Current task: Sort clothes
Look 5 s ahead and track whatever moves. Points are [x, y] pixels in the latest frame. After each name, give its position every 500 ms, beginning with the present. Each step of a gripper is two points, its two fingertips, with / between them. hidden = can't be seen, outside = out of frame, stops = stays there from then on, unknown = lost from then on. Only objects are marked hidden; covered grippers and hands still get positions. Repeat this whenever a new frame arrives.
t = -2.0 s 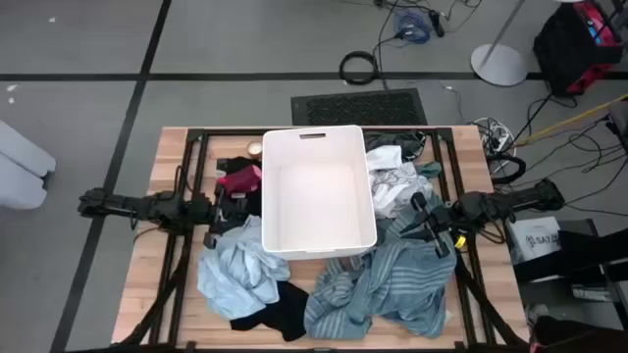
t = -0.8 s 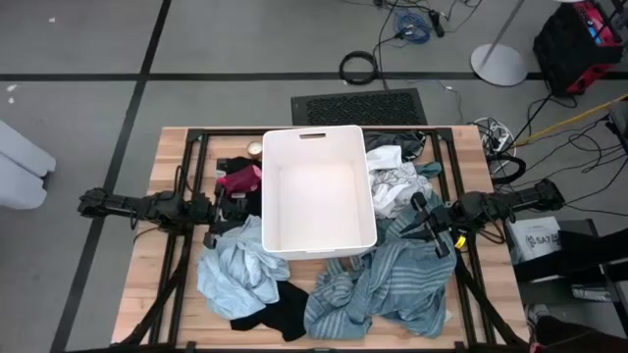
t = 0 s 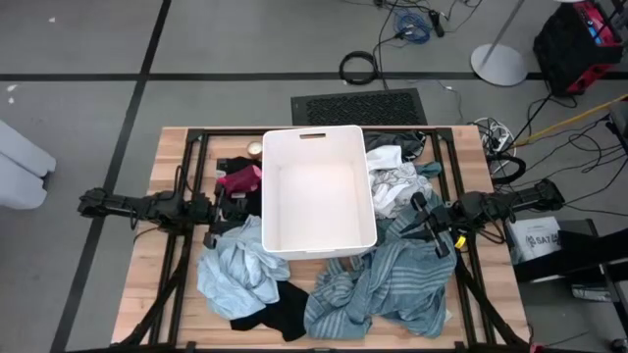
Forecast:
robot's left gripper: [248, 212]/[245, 224] [248, 212]/[245, 224] [248, 212]/[245, 224] [248, 212]/[245, 224] [248, 212]/[245, 224] [248, 211]/[246, 223] [247, 205]/[246, 217] [247, 204]/[245, 213] [246, 200]/[246, 210] [232, 179]/[234, 190] [217, 155]/[224, 165]
robot's right gripper: [400, 237]/[399, 234] [400, 237]/[399, 234] [400, 237]/[399, 234] [400, 237]/[399, 234] [400, 237]/[399, 234] [400, 237]/[399, 234] [399, 233]/[398, 230] [412, 222]/[411, 219] [414, 178]/[414, 176] [406, 181]/[407, 176] [410, 191]/[414, 176]

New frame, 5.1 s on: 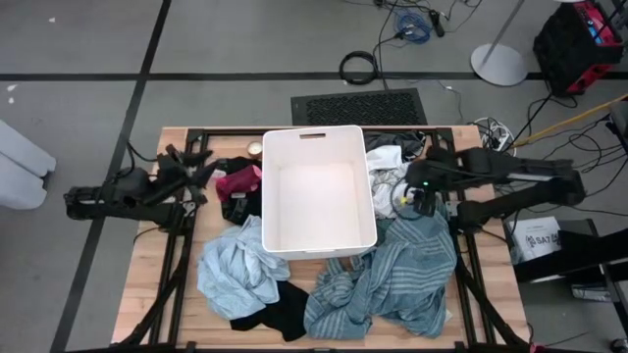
small white sock: [395, 187] [395, 187] [395, 187] [395, 187] [392, 182] [377, 159] [339, 146] [313, 147] [313, 157] [307, 174] [305, 178]
robot's left gripper: [216, 151]/[222, 161] [230, 160]/[237, 169] [233, 161]/[241, 170] [233, 161]/[241, 170] [239, 165]/[246, 174] [252, 175]/[257, 185] stops
robot's right gripper: [411, 192]/[414, 177] [404, 194]/[405, 179] [401, 188]/[401, 188] [403, 185]/[403, 185] [399, 170]/[399, 170] [376, 138]/[376, 138] [337, 113]/[337, 113] [315, 125]/[315, 125] [313, 143]/[313, 142] [322, 151]/[324, 143] [368, 165]/[371, 157]

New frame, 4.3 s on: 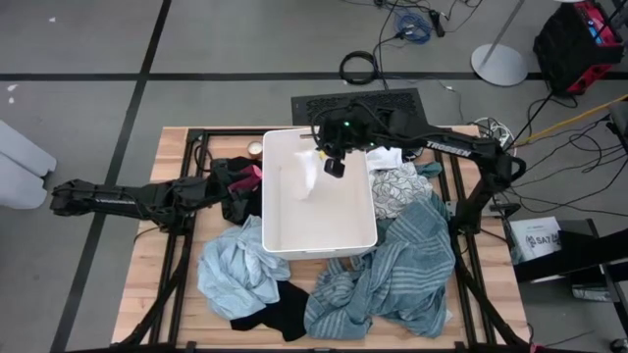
small white sock: [308, 172] [306, 176] [304, 181] stops
long white sock: [383, 159] [383, 159] [383, 159] [383, 159] [383, 159] [382, 160] [381, 161] [382, 161] [387, 158] [391, 156] [395, 154]
robot's right gripper: [317, 149]/[318, 143] [349, 158]/[351, 149] [389, 172]/[392, 165] [402, 182]/[407, 176] [379, 170]/[385, 160] [377, 174]/[380, 165] [376, 170]/[377, 167] [385, 158]/[385, 158] [395, 141]/[395, 141] [400, 133]/[400, 133] [401, 129]/[401, 129]

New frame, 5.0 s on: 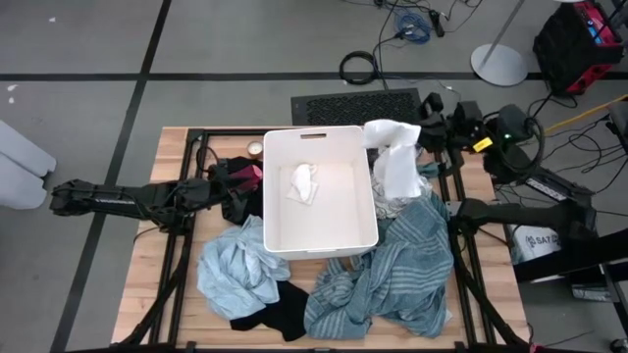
long white sock: [395, 154] [365, 165] [334, 177] [318, 185] [322, 191] [326, 200] [330, 209] stops
robot's right gripper: [401, 129]/[401, 129] [353, 138]/[353, 138] [319, 152]/[319, 152] [310, 164]/[310, 164] [315, 166]/[315, 165] [322, 177]/[322, 165] [333, 194]/[331, 182] [336, 197]/[332, 184] [340, 192]/[338, 178] [380, 171]/[384, 158] [394, 185]/[402, 177]

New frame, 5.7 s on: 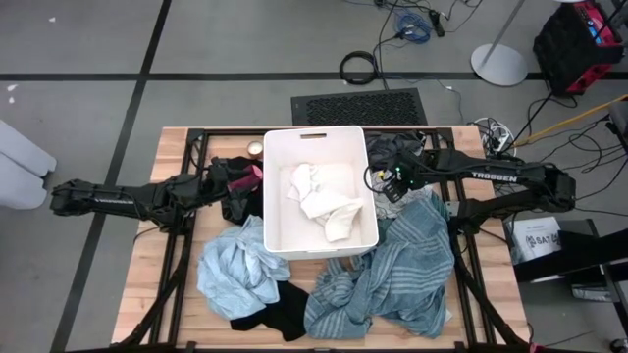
white leaf-patterned cloth: [397, 189] [397, 189] [394, 186] [382, 171] [377, 166] [379, 160] [371, 164] [356, 172] [349, 180] [347, 187] [352, 192]
robot's right gripper: [393, 186]/[401, 181] [396, 182]/[396, 182] [384, 152]/[384, 152] [369, 118]/[369, 118] [366, 113]/[366, 113] [406, 80]/[406, 80] [379, 71]/[379, 71] [304, 83]/[304, 83] [293, 100]/[293, 100] [314, 142]/[314, 142] [329, 162]/[330, 156]

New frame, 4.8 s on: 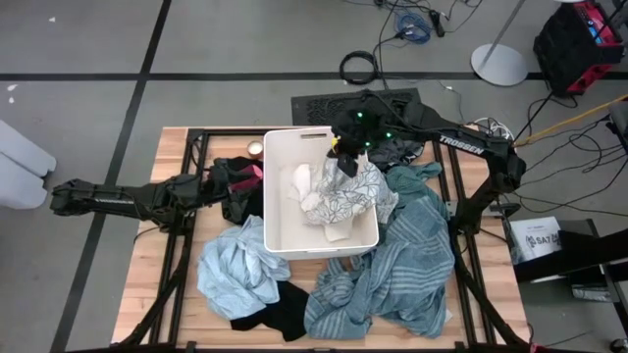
robot's right gripper: [328, 157]/[328, 155] [345, 154]/[348, 145] [387, 167]/[390, 158] [404, 197]/[408, 189] [393, 196]/[400, 192] [387, 198]/[393, 195] stops

